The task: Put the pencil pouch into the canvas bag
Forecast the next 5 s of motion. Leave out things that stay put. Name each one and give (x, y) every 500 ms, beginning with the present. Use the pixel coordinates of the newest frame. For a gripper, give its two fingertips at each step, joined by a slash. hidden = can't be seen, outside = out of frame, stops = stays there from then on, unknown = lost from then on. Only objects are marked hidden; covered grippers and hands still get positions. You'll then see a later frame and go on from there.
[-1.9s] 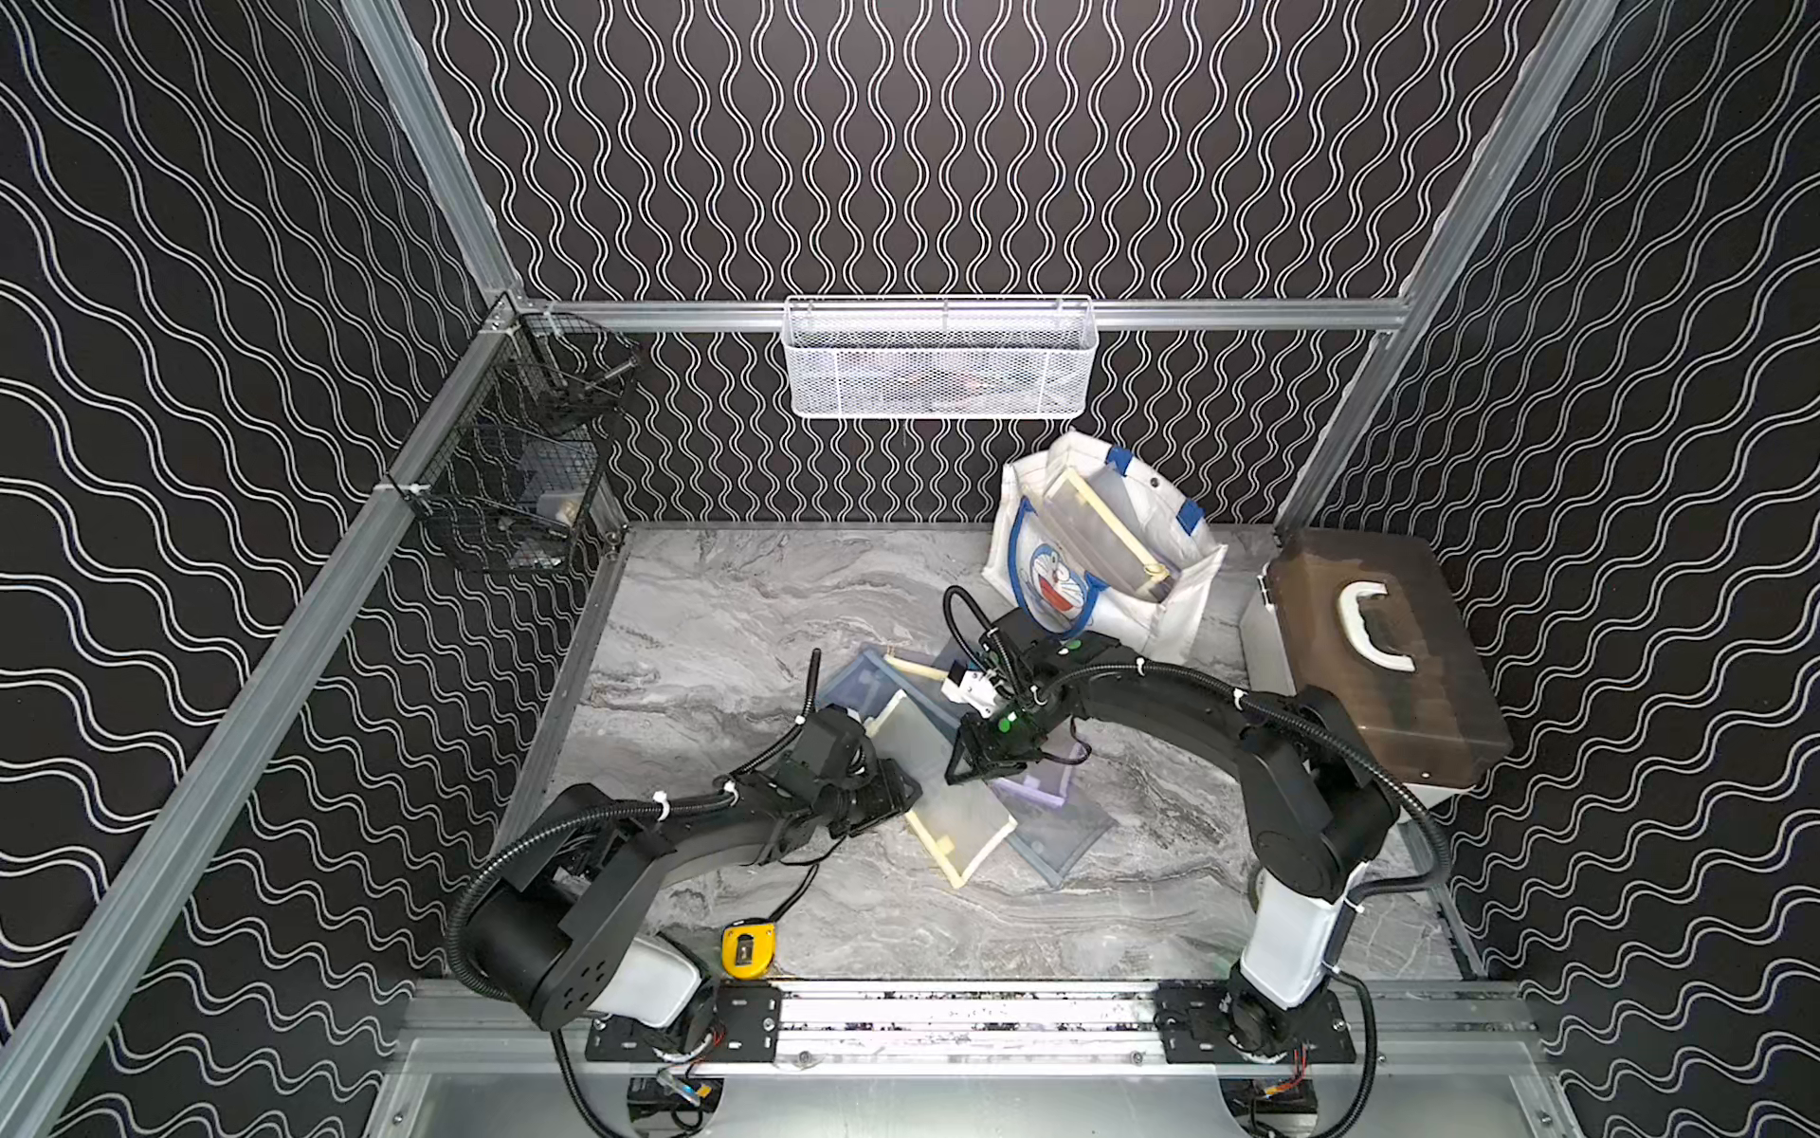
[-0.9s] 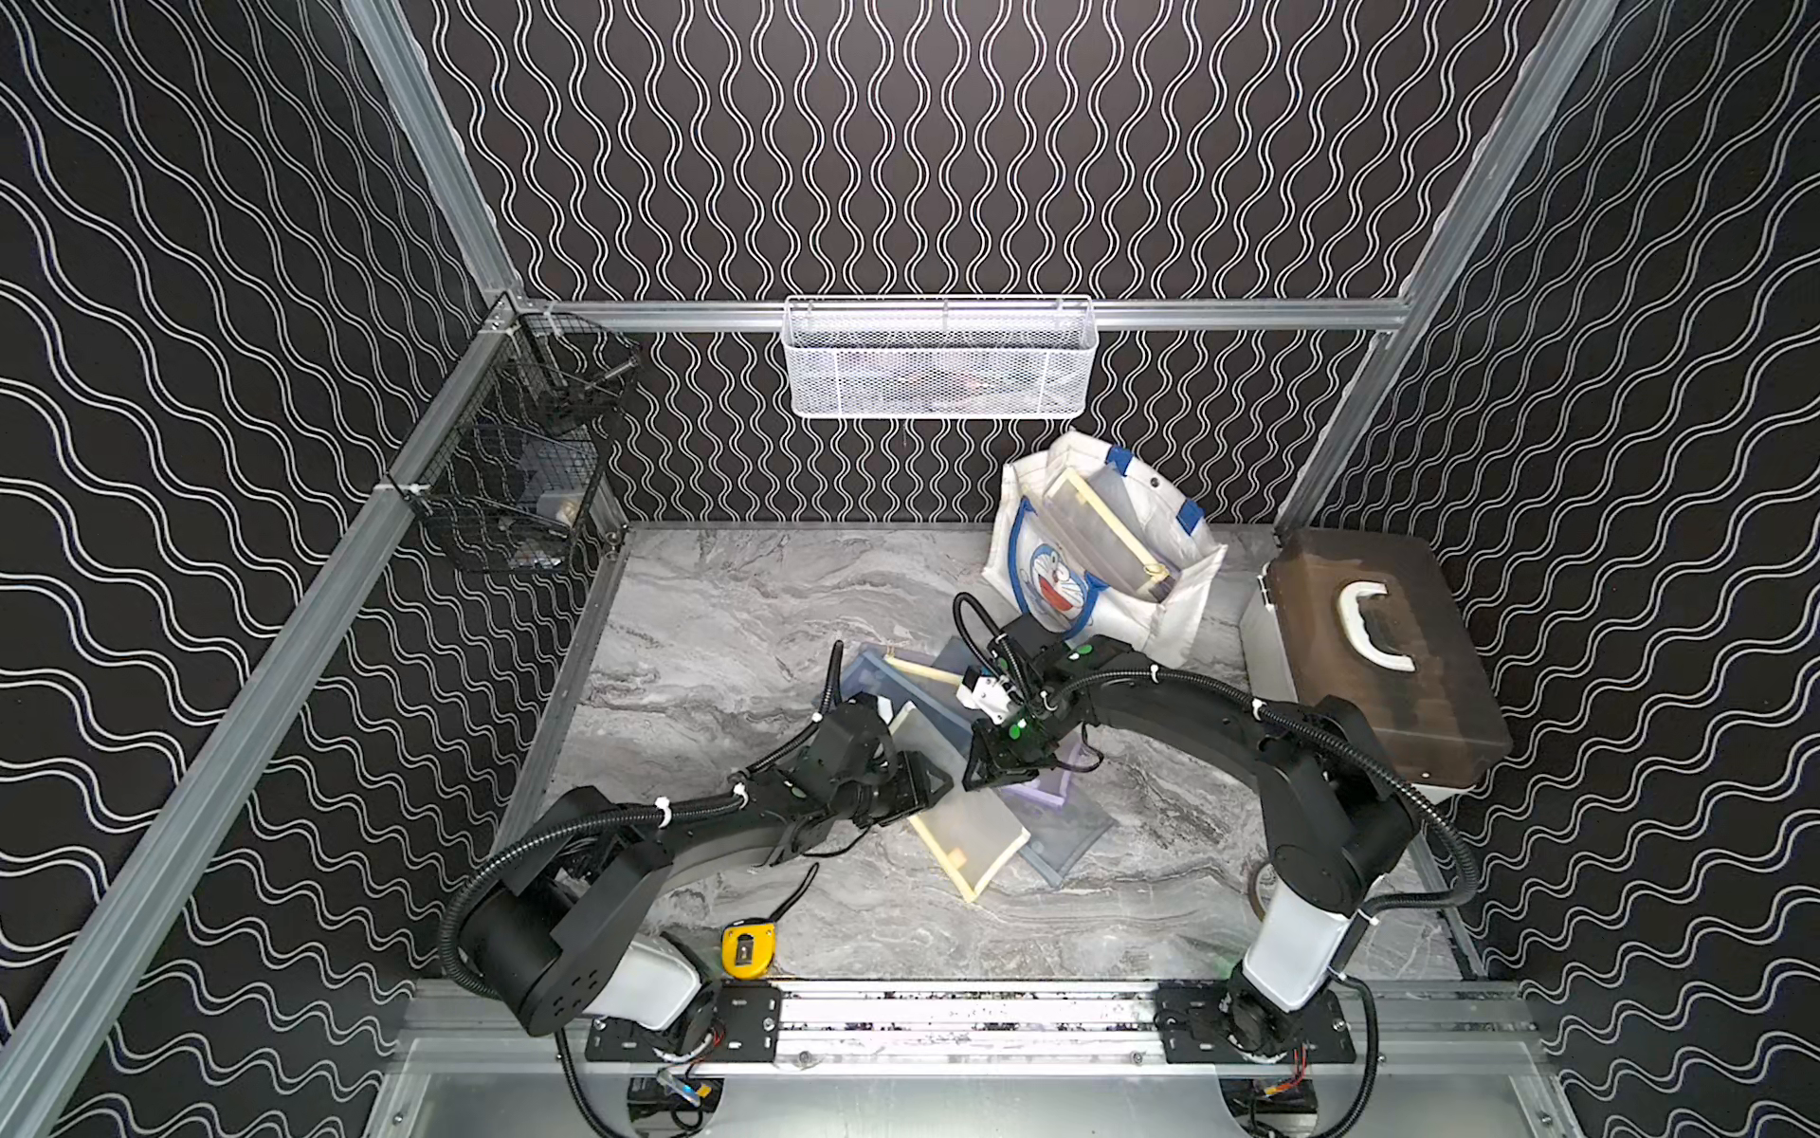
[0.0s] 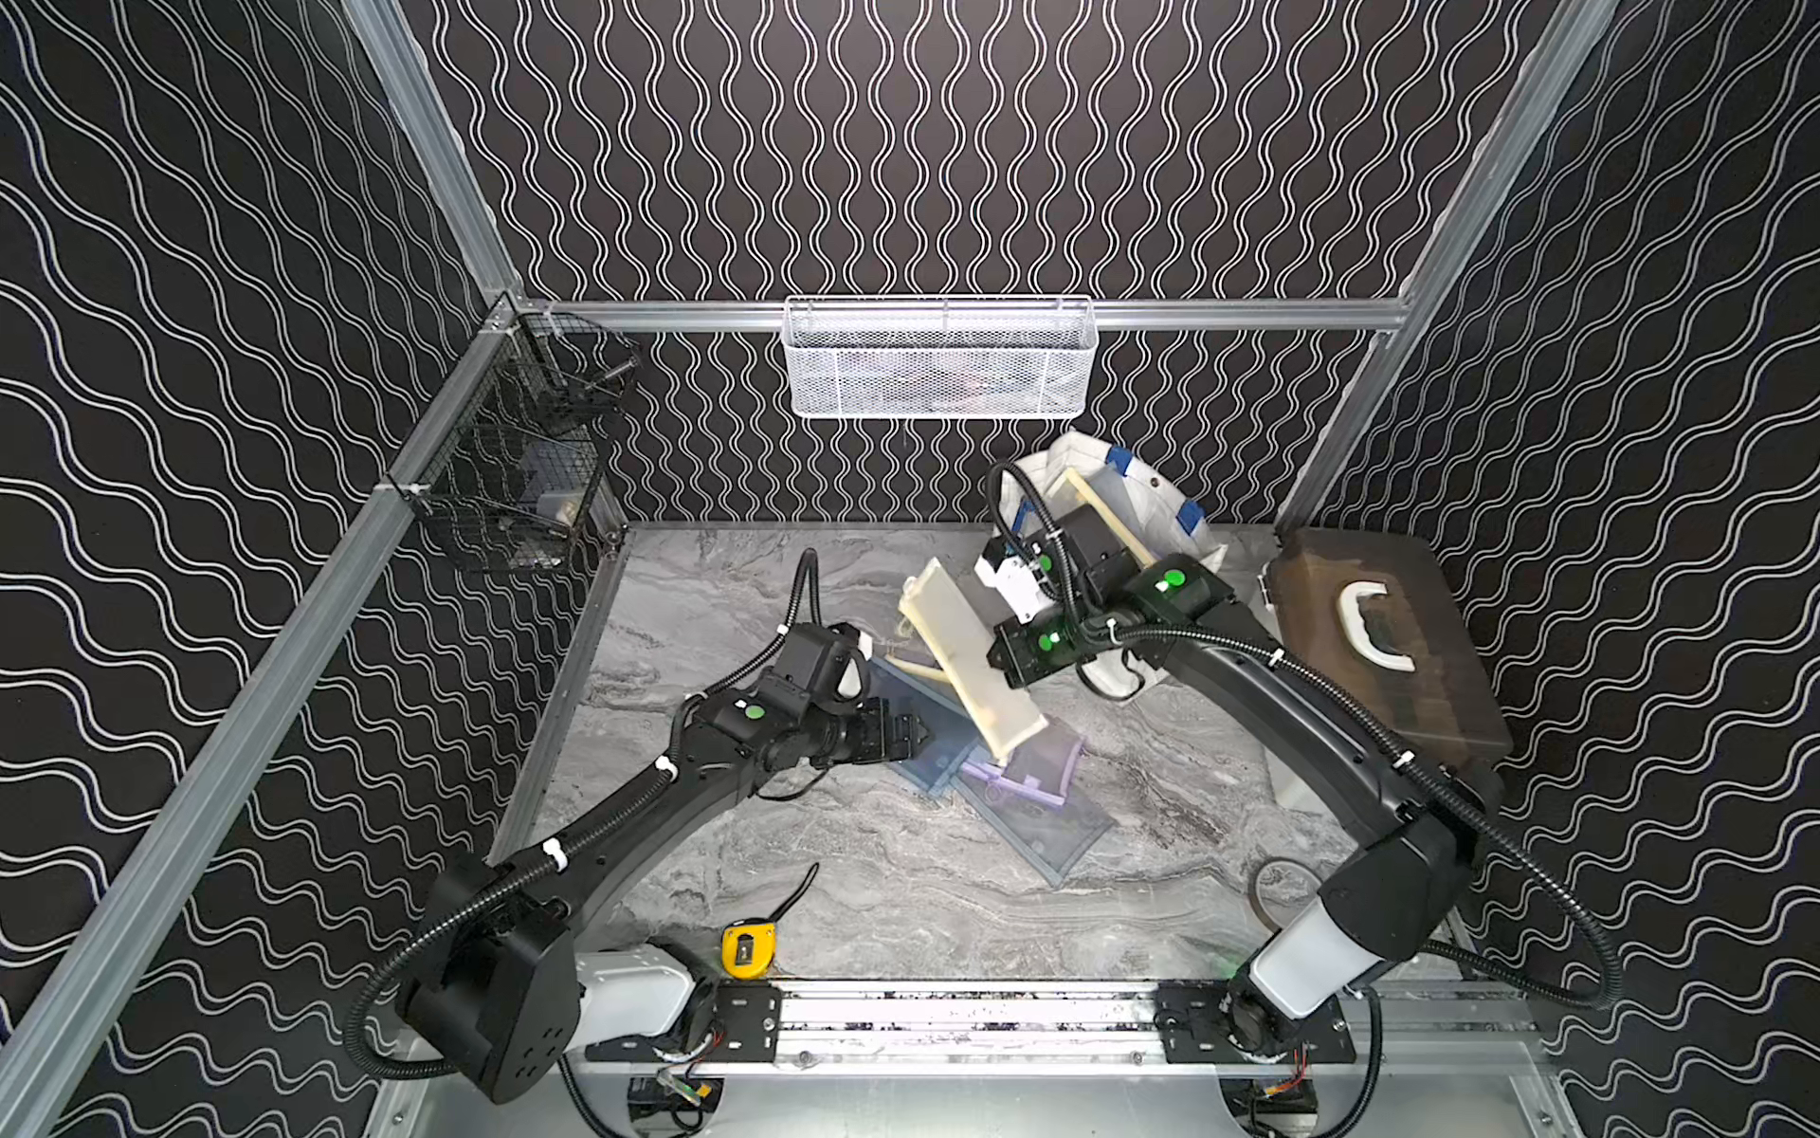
cream mesh pouch: (973, 660) (1078, 520) (1116, 484) (1107, 516) stops
cream mesh pouch: (947, 714) (947, 714) (947, 714) (947, 714) (947, 714) (947, 714) (945, 716) (940, 721) (936, 730) (931, 742) (927, 752)
blue mesh pouch: (941, 711) (941, 711) (941, 711) (941, 711) (941, 711) (941, 711) (940, 714) (937, 720) (934, 730) (930, 743) (927, 755)
purple mesh pouch: (998, 748) (998, 748) (998, 748) (998, 748) (998, 748) (998, 748) (997, 750) (994, 755) (991, 766) (989, 781) (986, 795)
gray mesh pouch: (1027, 805) (1027, 805) (1027, 805) (1027, 805) (1027, 805) (1027, 805) (1026, 807) (1024, 812) (1021, 824) (1016, 842) (1012, 858)
robot's left gripper: (870, 742)/(933, 734) (857, 748)/(920, 742) (851, 749)/(915, 743) (848, 744)/(913, 738) (849, 747)/(914, 739) (846, 767)/(910, 757) (831, 764)/(879, 741) (834, 755)/(873, 725) (846, 745)/(858, 734) (835, 734)/(850, 723) (830, 759)/(855, 740)
robot's right gripper: (991, 660)/(993, 660) (1109, 510)/(1111, 509) (1146, 474)/(1148, 473) (1132, 531)/(1134, 531) (1104, 543)/(1119, 540) (1064, 511)/(1112, 502) (933, 666)/(972, 657) (918, 709)/(955, 705) (910, 737)/(940, 734) (913, 749)/(943, 746) (918, 756)/(945, 755)

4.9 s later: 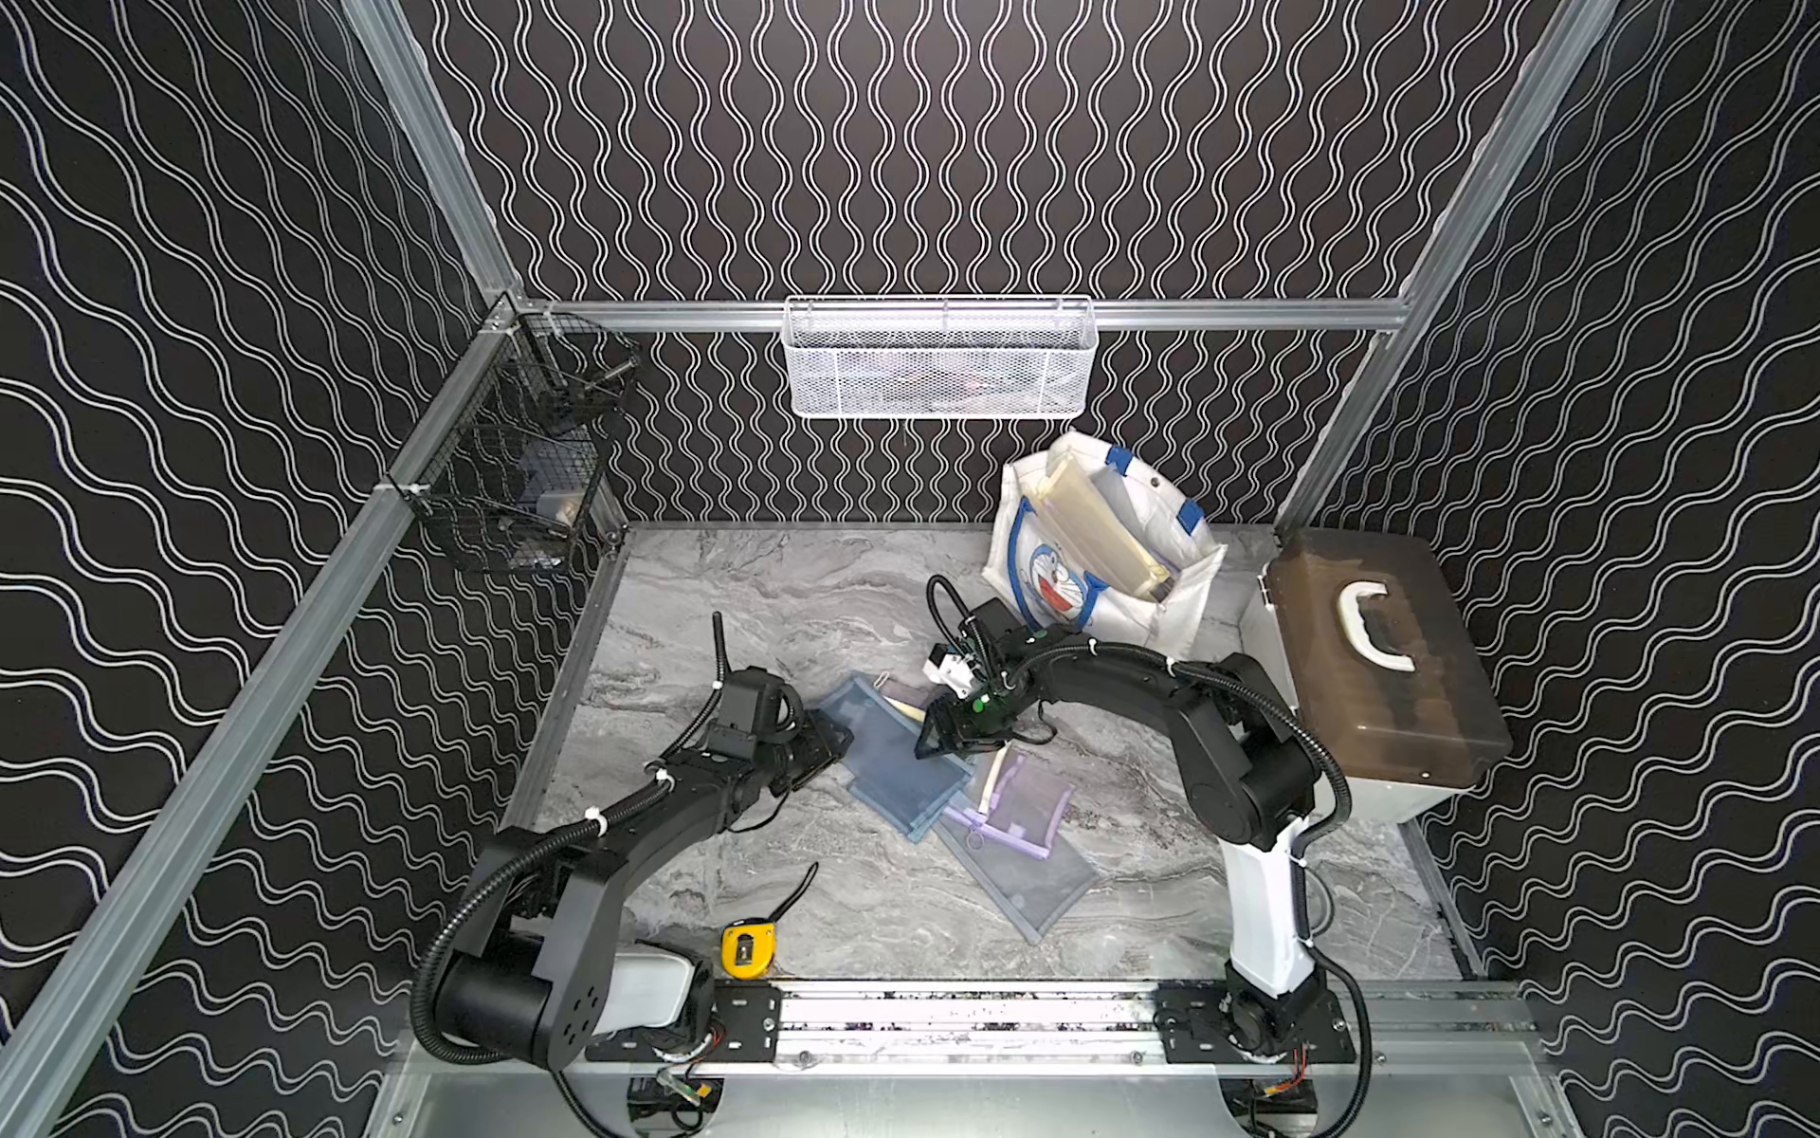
blue mesh pouch: (893, 754) (891, 756) (884, 748) (885, 729) (929, 687) (972, 645) (1057, 555) (1141, 480) (1126, 509) (1100, 534) (1088, 538)
robot's left gripper: (828, 752)/(852, 735) (861, 788)/(881, 774) (876, 770)/(883, 766) (875, 728)/(877, 727) (937, 679)/(939, 679) (962, 674)/(963, 674) (910, 699)/(967, 693) (905, 737)/(962, 737) (898, 758)/(956, 767) stops
robot's right gripper: (917, 755)/(946, 754) (917, 757)/(942, 757) (916, 766)/(938, 765) (940, 687)/(974, 694) (962, 616)/(981, 643) (967, 624)/(968, 625) (1041, 507)/(1043, 508) (1123, 467)/(1125, 467) (1115, 495)/(1117, 495) (1082, 536)/(1083, 535) (1064, 541)/(1087, 536)

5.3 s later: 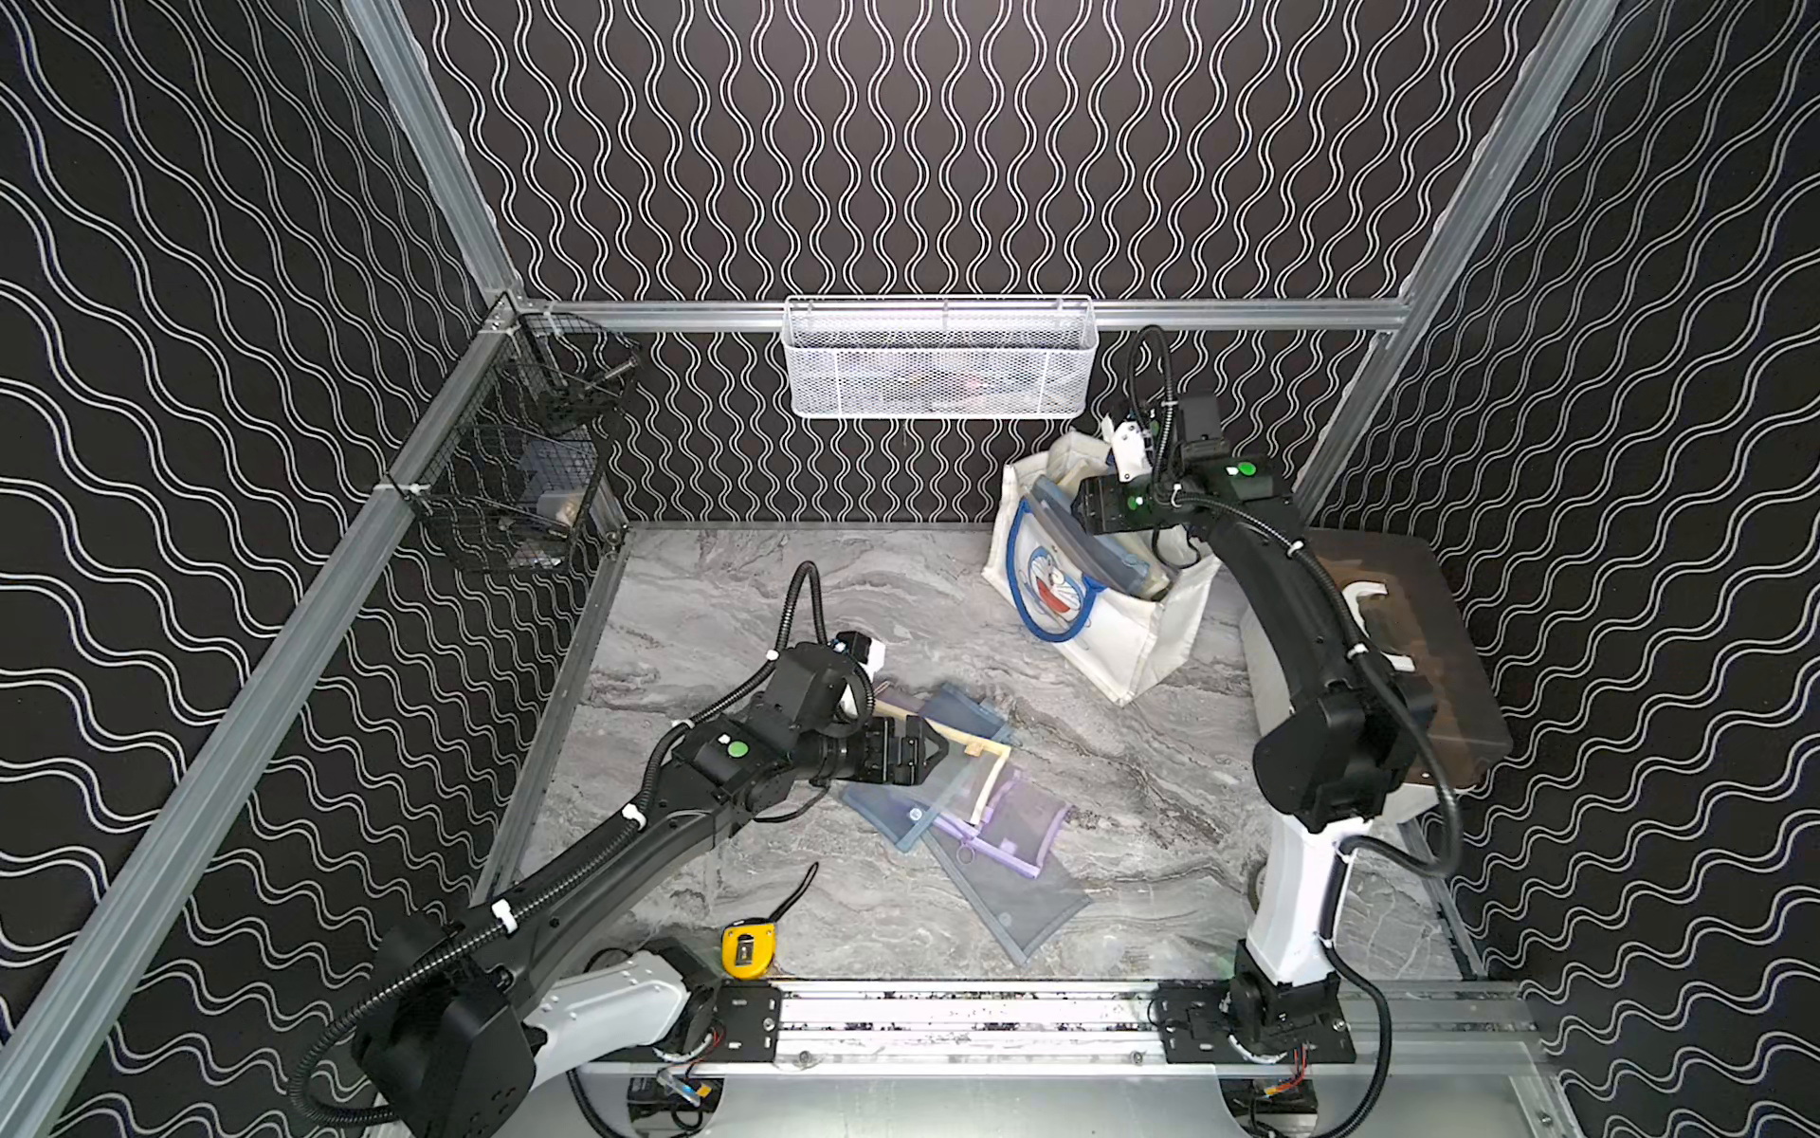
cream mesh pouch: (927, 762) (927, 762) (927, 762) (912, 767) (901, 766) (892, 743) (895, 698) (940, 675) (949, 663) (959, 632) (1045, 526)
blue mesh pouch: (924, 765) (924, 765) (924, 765) (907, 785) (900, 793) stops
purple mesh pouch: hidden (899, 743) (901, 743) (893, 757) (883, 770) stops
purple mesh pouch: (981, 808) (981, 808) (981, 808) (968, 829) (962, 840) stops
gray mesh pouch: (1004, 873) (1004, 873) (1004, 873) (985, 899) (974, 913) stops
robot's left gripper: (883, 744)/(946, 748) (821, 803)/(877, 778) (842, 785)/(880, 761) (857, 785)/(884, 763) (864, 803)/(885, 782) (884, 761)/(886, 760) (894, 705)/(895, 704) (935, 681)/(936, 681) (936, 678)/(937, 678) (935, 667)/(943, 667) (881, 721)/(936, 718)
robot's right gripper: (1071, 511)/(1118, 505) (929, 681)/(971, 674) (919, 740)/(960, 738) (914, 759)/(949, 759) (910, 766)/(939, 767) (906, 760)/(934, 760) (951, 650)/(985, 667) (939, 640)/(959, 671) (946, 639)/(951, 648) (955, 621)/(956, 622) (1073, 474)/(1075, 474)

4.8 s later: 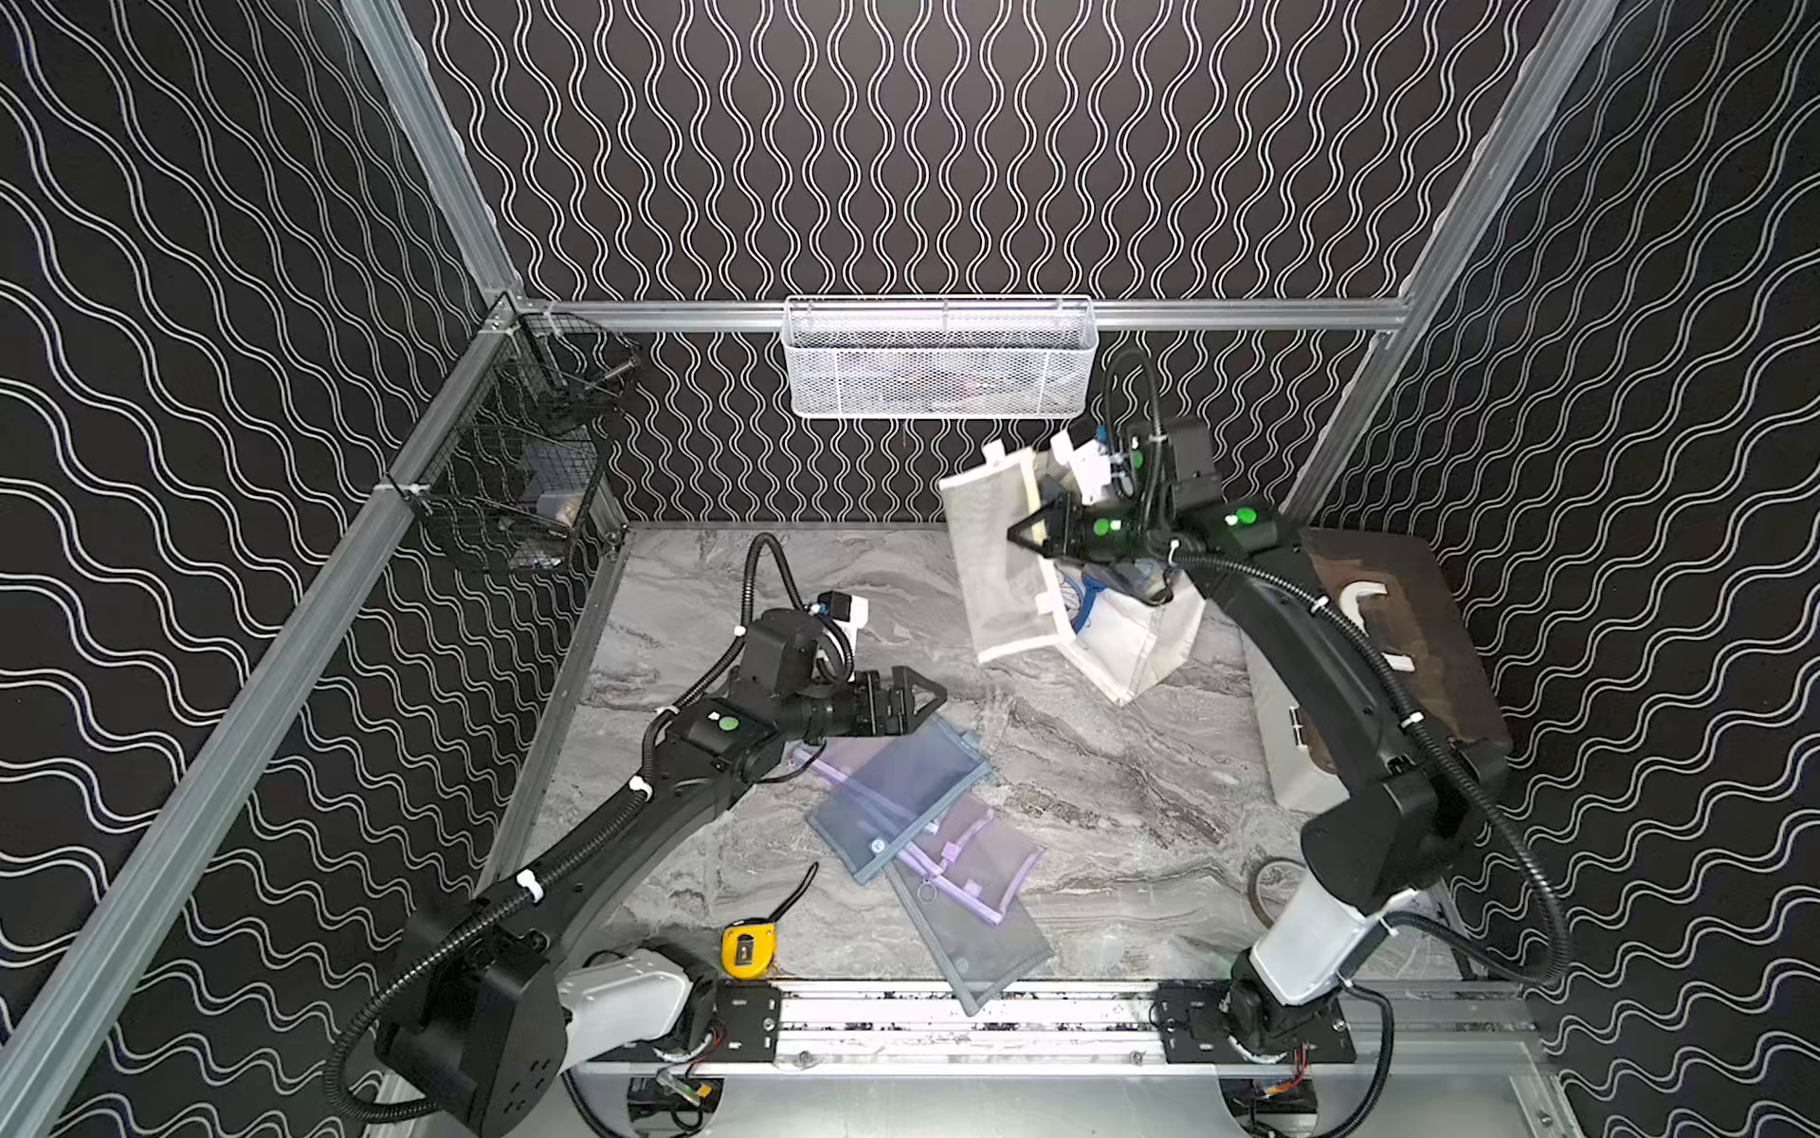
cream mesh pouch: (1004, 555) (1106, 484) (1126, 447) (1112, 504) (1098, 529) stops
robot's left gripper: (893, 698)/(945, 695) (878, 725)/(934, 721) (876, 730)/(932, 726) (875, 731)/(931, 727) (873, 729)/(930, 725) (868, 728)/(926, 724) (853, 743)/(914, 737) (840, 761)/(901, 750) (861, 792)/(913, 782) (888, 796)/(921, 788) (912, 787)/(918, 786)
robot's right gripper: (1010, 534)/(1011, 535) (1109, 469)/(1111, 468) (1124, 436)/(1126, 435) (1108, 506)/(1109, 505) (1085, 539)/(1087, 539) (1065, 537)/(1085, 532) (1044, 500)/(1101, 494) (969, 783)/(1012, 799) (941, 779)/(978, 798) (937, 772)/(972, 792) (930, 747)/(961, 765)

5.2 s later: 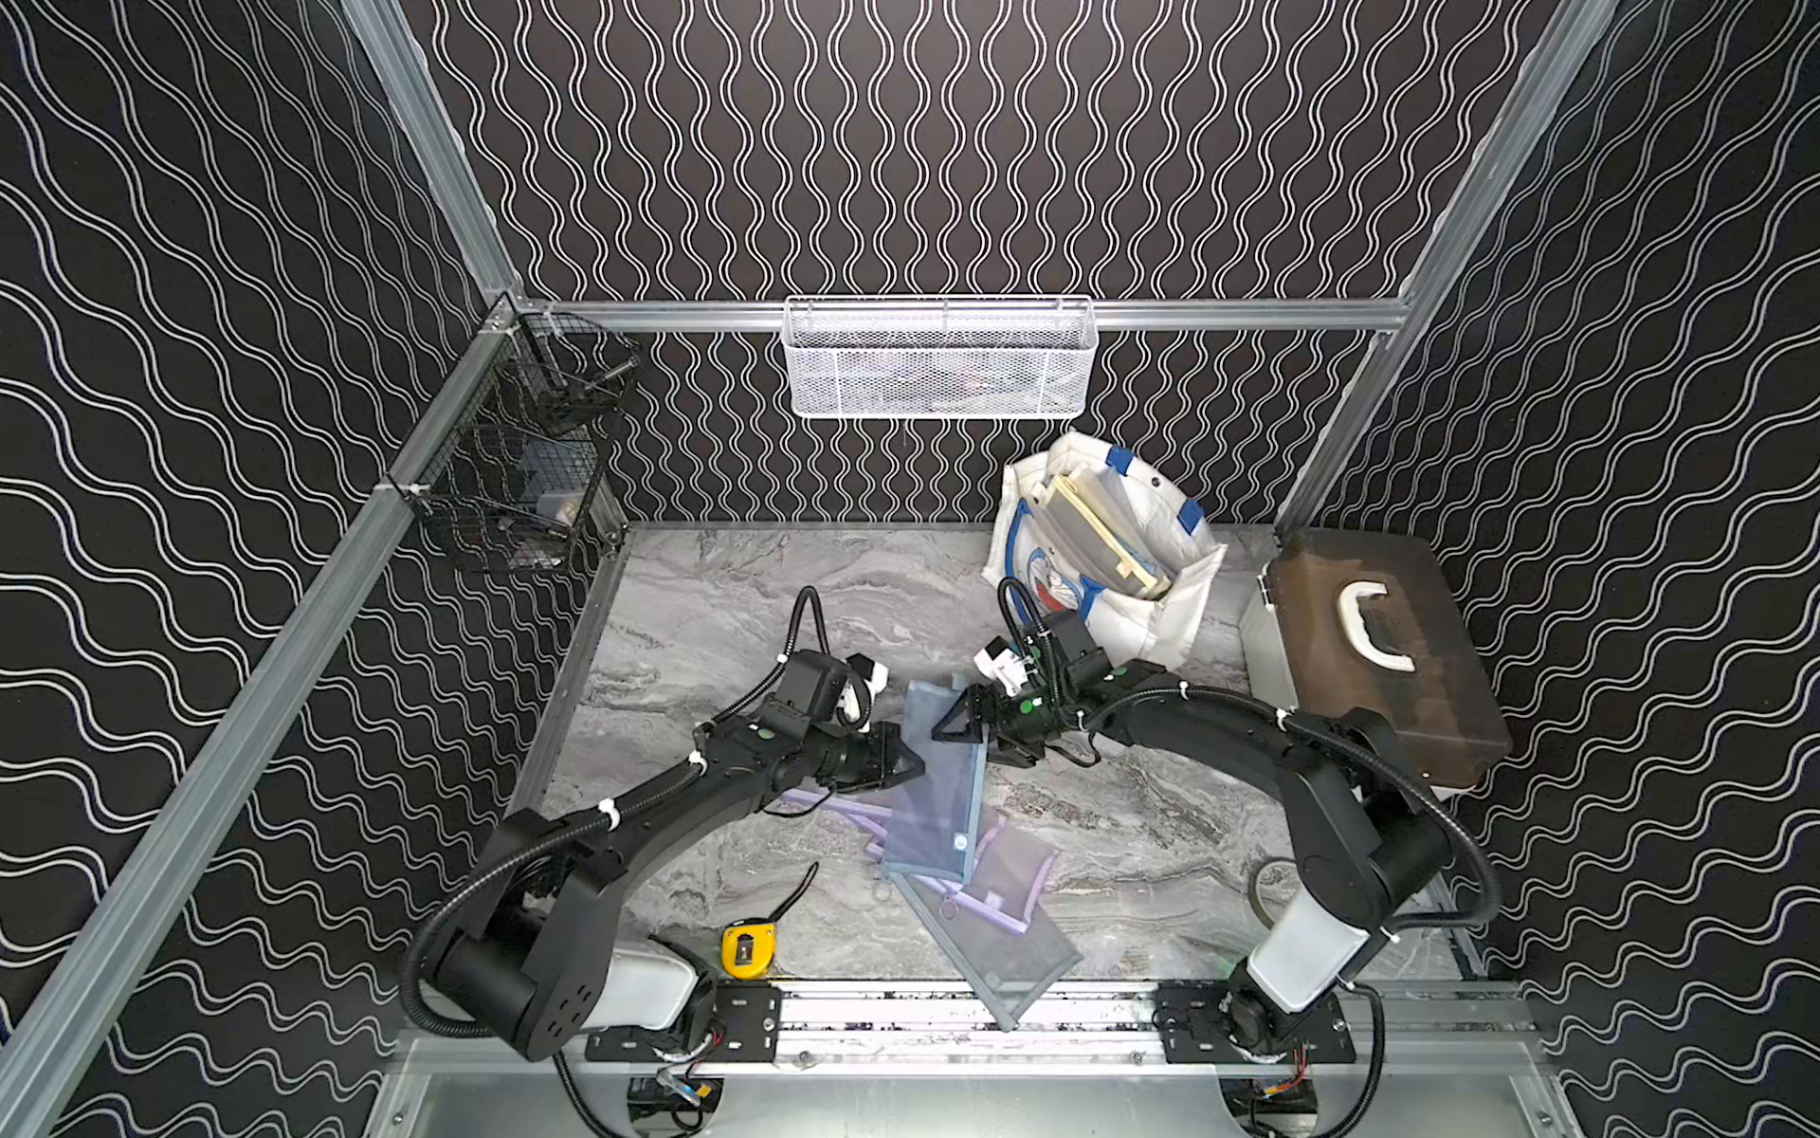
blue mesh pouch: (936, 782) (942, 702) (958, 686) (961, 669) (1028, 604) (1095, 539) (1120, 513) (1096, 531) (1084, 535) stops
robot's left gripper: (921, 767)/(923, 767) (928, 687)/(929, 687) (937, 674)/(938, 674) (927, 682)/(938, 680) (882, 714)/(933, 704) (880, 722)/(931, 712) (881, 724)/(933, 714) (881, 727)/(933, 715) (882, 724)/(933, 713) (860, 756)/(916, 741) (820, 820)/(870, 786)
robot's right gripper: (935, 734)/(968, 753) (951, 694)/(978, 719) (950, 675)/(957, 686) (958, 646)/(958, 647) (1073, 519)/(1075, 519) (1140, 455)/(1142, 455) (1119, 511)/(1120, 511) (1091, 541)/(1092, 541) (1064, 541)/(1084, 536) (1021, 523)/(1069, 511) (916, 725)/(958, 723)

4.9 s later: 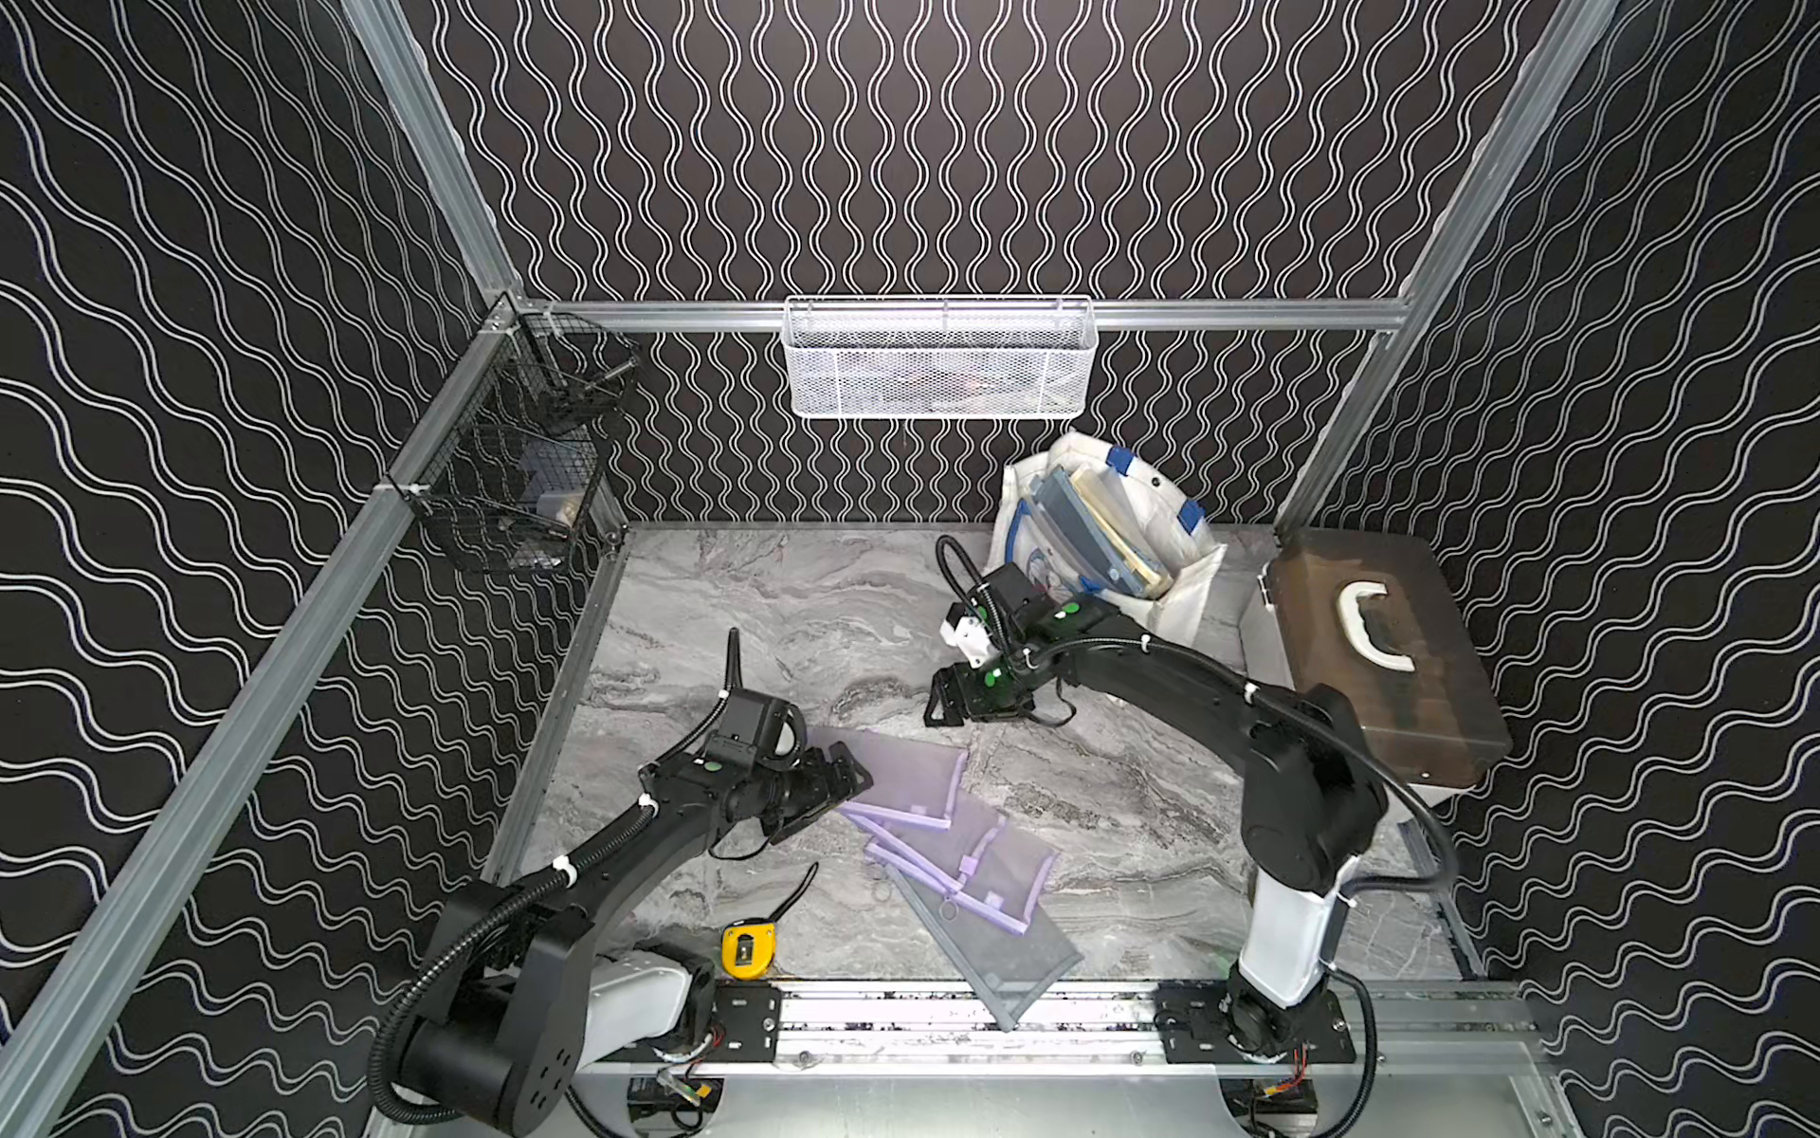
purple mesh pouch: (876, 780) (894, 773) (904, 775) (911, 779) (916, 790) (917, 795) (915, 798) (927, 778) (996, 671) (1065, 564) (1120, 478)
robot's left gripper: (819, 814)/(872, 782) (833, 800)/(872, 768) (848, 783)/(878, 759) (861, 765)/(873, 756) (866, 771)/(870, 768) (866, 777)/(869, 775) (866, 784)/(869, 782) (866, 783)/(869, 781) (836, 752)/(888, 727) (884, 743)/(944, 739) (884, 742)/(944, 740)
robot's right gripper: (927, 720)/(970, 717) (907, 741)/(947, 740) (916, 757)/(940, 759) (893, 768)/(921, 769) (913, 765)/(954, 767) (914, 768)/(956, 772) (909, 776)/(938, 780) (906, 766)/(910, 767) (943, 661)/(944, 661) (1100, 460)/(1102, 459) (1117, 473)/(1119, 472)

